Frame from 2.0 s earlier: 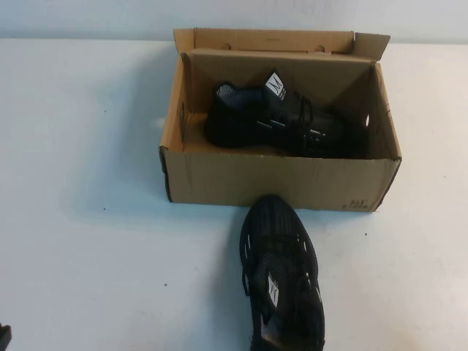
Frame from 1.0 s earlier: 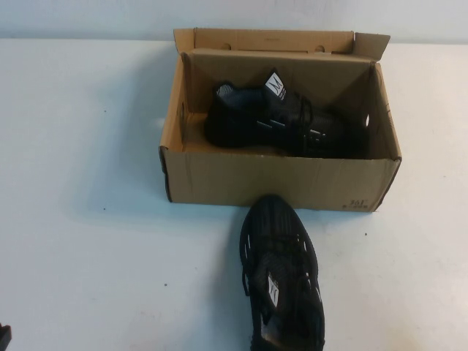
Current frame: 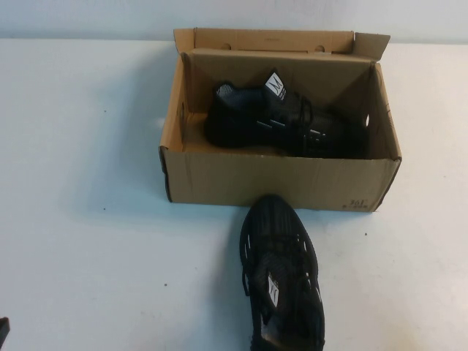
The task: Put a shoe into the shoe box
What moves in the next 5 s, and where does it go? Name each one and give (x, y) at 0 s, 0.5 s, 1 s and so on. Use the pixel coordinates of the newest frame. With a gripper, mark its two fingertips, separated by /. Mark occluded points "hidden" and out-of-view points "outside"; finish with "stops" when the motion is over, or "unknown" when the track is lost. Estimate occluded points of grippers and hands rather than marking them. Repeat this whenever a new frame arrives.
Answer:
robot's left gripper: (1, 335)/(1, 335) outside outside outside outside outside outside outside outside outside outside
robot's right gripper: outside outside outside outside outside outside outside outside (413, 245)/(413, 245) (311, 296)/(335, 279) (303, 317)/(331, 302)

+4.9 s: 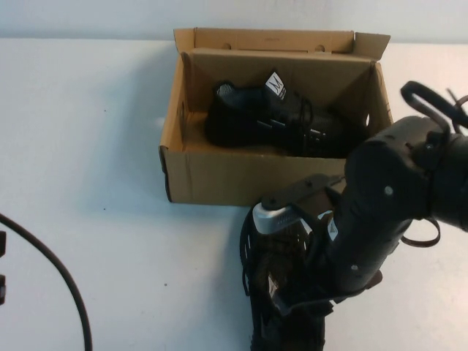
black sneaker: (282, 279) (285, 281) (285, 292) (287, 301) (287, 301) (287, 298) (283, 285) (279, 259) (273, 187) (281, 147) (280, 96)
robot's left gripper: outside outside outside outside outside outside outside (0, 243)/(0, 243) (95, 212)/(95, 212) (153, 112)/(154, 112) (51, 293)/(51, 293)
robot's right gripper: (303, 316)/(331, 300) (311, 317)/(326, 308) (316, 272)/(317, 271) (314, 276)/(319, 256) (295, 251)/(308, 219) (268, 308)/(277, 274) (281, 308)/(282, 303) (273, 243)/(274, 241) (273, 170)/(273, 167) (293, 136)/(294, 134) (288, 79)/(288, 76)

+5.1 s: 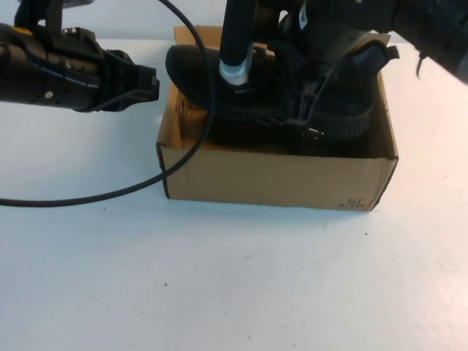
black sneaker: (279, 89) (278, 102) (277, 115) (276, 127) (276, 131) (276, 135) (276, 135) (269, 137) (262, 141) stops
cardboard shoe box: (278, 119) (279, 117) (281, 115) (282, 113) (282, 113) (282, 113) (282, 113) (275, 114) (268, 116) stops
robot's left gripper: (162, 84)/(162, 84) (160, 76)/(160, 76) (160, 78)/(160, 78) (162, 82)/(162, 82) (162, 84)/(163, 84) (165, 93)/(165, 93) (166, 95)/(166, 95) (165, 93)/(165, 93) (164, 93)/(164, 93) (164, 93)/(164, 93) (165, 109)/(165, 109)
robot's right gripper: (285, 80)/(286, 78) (279, 108)/(280, 107) (270, 130)/(270, 128) (273, 139)/(277, 123) (276, 126)/(282, 109) (298, 123)/(309, 104) (331, 134)/(343, 118) (328, 144)/(329, 142) (310, 136)/(311, 135) (309, 149)/(311, 147) (317, 73)/(331, 60)

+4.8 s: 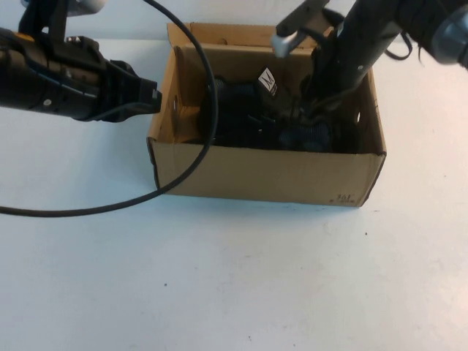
robot's left gripper: (165, 97)/(165, 97) (144, 95)/(144, 95) (54, 102)/(54, 102) outside outside outside outside outside (3, 342)/(3, 342) stops
robot's right gripper: (308, 114)/(321, 102) (352, 1)/(353, 0) outside outside outside outside outside outside outside outside outside

